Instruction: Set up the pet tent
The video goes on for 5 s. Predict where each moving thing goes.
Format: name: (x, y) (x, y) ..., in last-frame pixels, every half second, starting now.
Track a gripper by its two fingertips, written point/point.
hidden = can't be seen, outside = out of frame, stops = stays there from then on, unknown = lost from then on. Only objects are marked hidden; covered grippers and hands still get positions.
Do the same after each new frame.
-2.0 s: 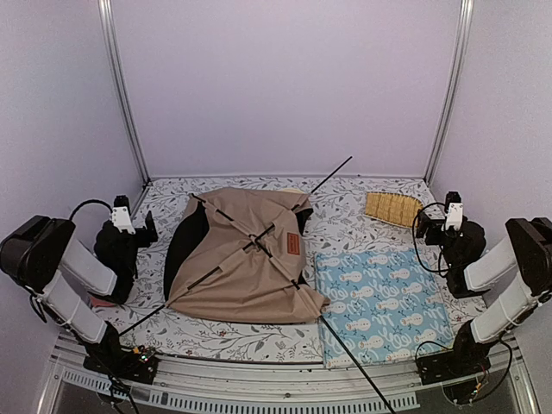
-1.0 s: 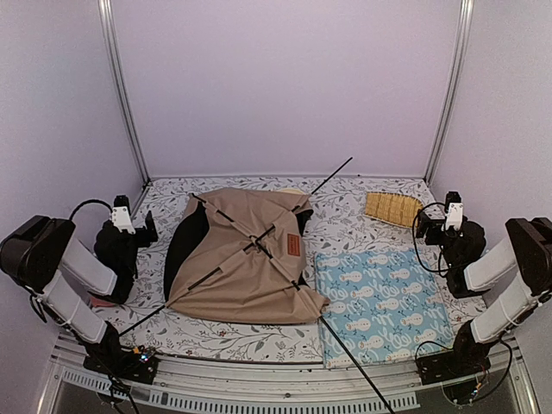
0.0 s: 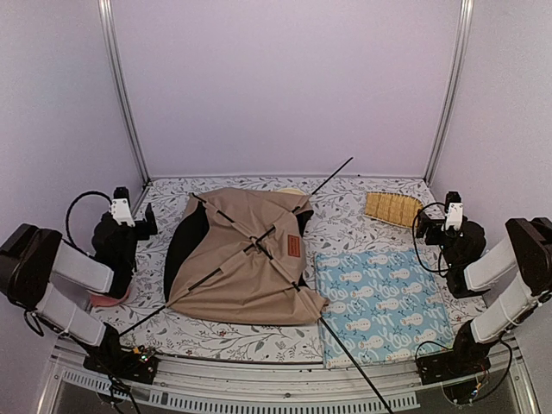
robot's left gripper: (119, 206)/(151, 205) (153, 171)/(184, 173) (188, 190)/(214, 201) (176, 189)/(204, 192) (179, 202)/(207, 199) (206, 232)/(235, 229) (202, 261)/(227, 256) (202, 250)/(229, 248) (205, 251)/(230, 249) (213, 264)/(234, 262) (212, 274)/(232, 272)
robot's right gripper: (419, 210)/(447, 210) (412, 194)/(440, 193) (366, 200)/(392, 194) (384, 182)/(413, 187) (384, 197)/(411, 203) (356, 228)/(381, 227) (313, 295)/(335, 280) (308, 308)/(325, 295) (313, 307)/(330, 295) (305, 315)/(318, 304) (303, 317)/(311, 312)

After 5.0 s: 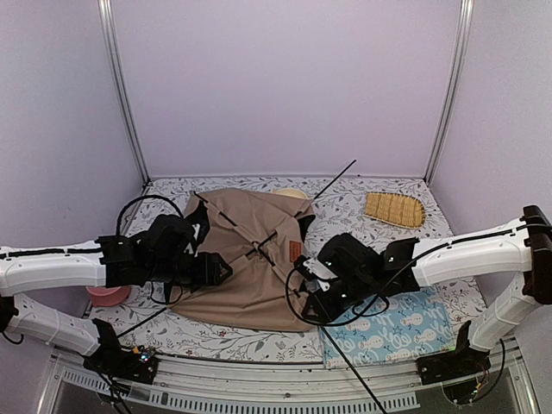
tan pet tent with black poles: (243, 261) (236, 252) (230, 215) (226, 188) (223, 186) (221, 189) (221, 195) (224, 201) (230, 212) stops
robot's left gripper: (212, 274)/(232, 272) (207, 251)/(228, 250) (184, 182)/(206, 175) (208, 203)/(228, 200) (222, 220)/(244, 222) (233, 212)/(256, 219) (246, 221)/(259, 226) (257, 224)/(257, 224) (255, 234)/(255, 234) stops
robot's right gripper: (303, 317)/(311, 312) (295, 297)/(296, 296) (288, 240)/(290, 240) (271, 211)/(273, 211) (263, 210)/(264, 209) (262, 212)/(263, 212) (261, 217)/(263, 216) (262, 219)/(263, 219) (259, 223)/(280, 217) (289, 253)/(314, 243) (321, 303)/(334, 293)

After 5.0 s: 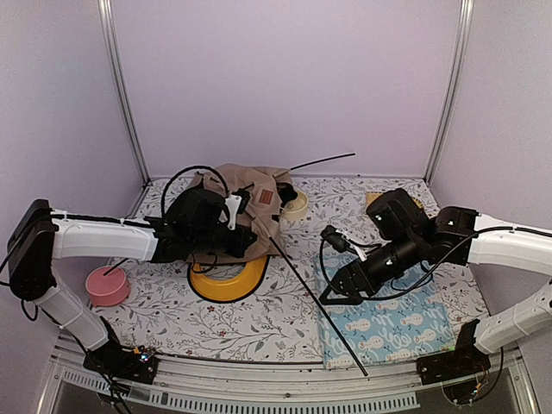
tan pet tent with black poles: (230, 212) (230, 212) (230, 212) (230, 212) (229, 212) (229, 211) (226, 203) (217, 187) (206, 180) (200, 179) (198, 179)
robot's left gripper: (254, 236)/(254, 236) (254, 236)/(254, 236) (253, 237)/(253, 237) (251, 235)/(251, 235) (251, 235)/(251, 235) (251, 235)/(251, 235) (248, 225)/(248, 225) (226, 199)/(235, 200) (211, 213)/(223, 212) (227, 238)/(241, 236) (226, 230)/(241, 227)
robot's right gripper: (321, 303)/(334, 293) (340, 339)/(350, 329) (343, 348)/(351, 340) (345, 350)/(352, 343) (344, 361)/(350, 355) (343, 360)/(343, 360) (318, 340)/(318, 340) (295, 310)/(295, 309) (284, 287)/(284, 287) (274, 280)/(275, 280) (273, 277)/(274, 277)

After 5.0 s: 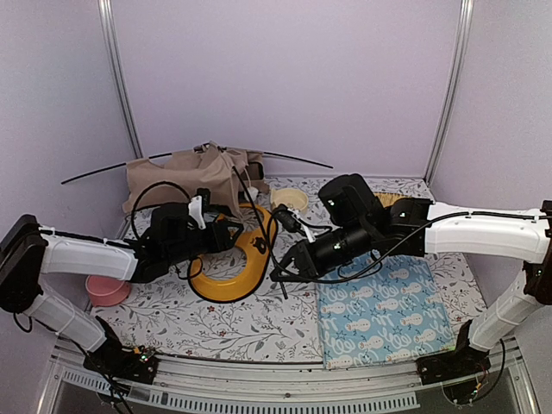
tan pet tent with black poles: (198, 179) (196, 179) (196, 179) (194, 178) (194, 178) (194, 178) (194, 177) (196, 175) (204, 171) stops
robot's left gripper: (226, 229)/(241, 226) (222, 223)/(237, 227) (223, 224)/(237, 232) (226, 220)/(240, 229) (231, 217)/(243, 223) (232, 218)/(243, 224) (235, 218)/(238, 219) (240, 219)/(240, 219) (246, 236)/(246, 236) (246, 246)/(246, 246) (249, 261)/(249, 262)
robot's right gripper: (273, 277)/(274, 276) (271, 274)/(272, 274) (271, 274)/(272, 274) (269, 272)/(270, 271) (268, 271)/(269, 271) (268, 271)/(269, 271) (267, 272)/(268, 272) (264, 271)/(265, 271) (258, 267)/(259, 266) (250, 252)/(251, 252) (245, 241)/(246, 241)

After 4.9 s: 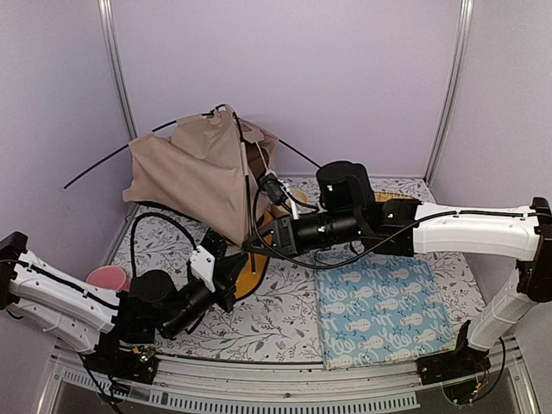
robot's left gripper: (248, 258)/(248, 258) (247, 269)/(247, 269) (244, 271)/(244, 271) (242, 271)/(242, 271) (240, 270)/(240, 270) (238, 269)/(238, 269) (238, 269)/(238, 269) (237, 269)/(237, 269) (237, 265)/(237, 265) (237, 263)/(238, 263) (239, 258)/(242, 260)
robot's right gripper: (246, 243)/(247, 243) (239, 231)/(240, 231) (235, 227)/(236, 227) (233, 227)/(234, 227) (232, 226)/(233, 226) (231, 225)/(232, 225) (231, 226)/(231, 226) (231, 226)/(231, 226) (232, 227)/(232, 227) stops

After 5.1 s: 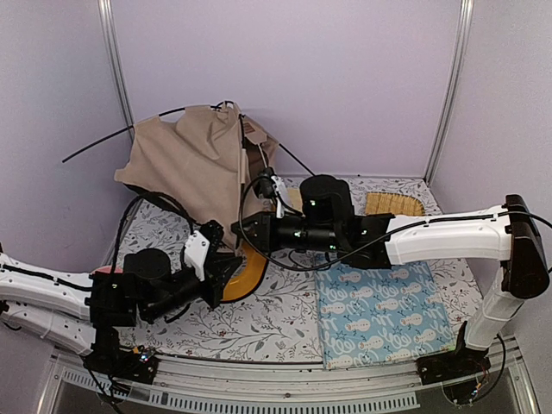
tan pet tent with black poles: (201, 171) (205, 173) (211, 179) (207, 171) (204, 167) stops
robot's left gripper: (239, 257)/(243, 261) (216, 225)/(228, 232) (195, 200)/(212, 204) (219, 231)/(236, 235) (221, 237)/(237, 233) (225, 231)/(232, 219) (232, 226)/(234, 220) stops
robot's right gripper: (235, 227)/(236, 227) (247, 232)/(248, 232) (264, 241)/(265, 241) (267, 227)/(269, 227) (248, 222)/(249, 222) (240, 219)/(241, 219) stops

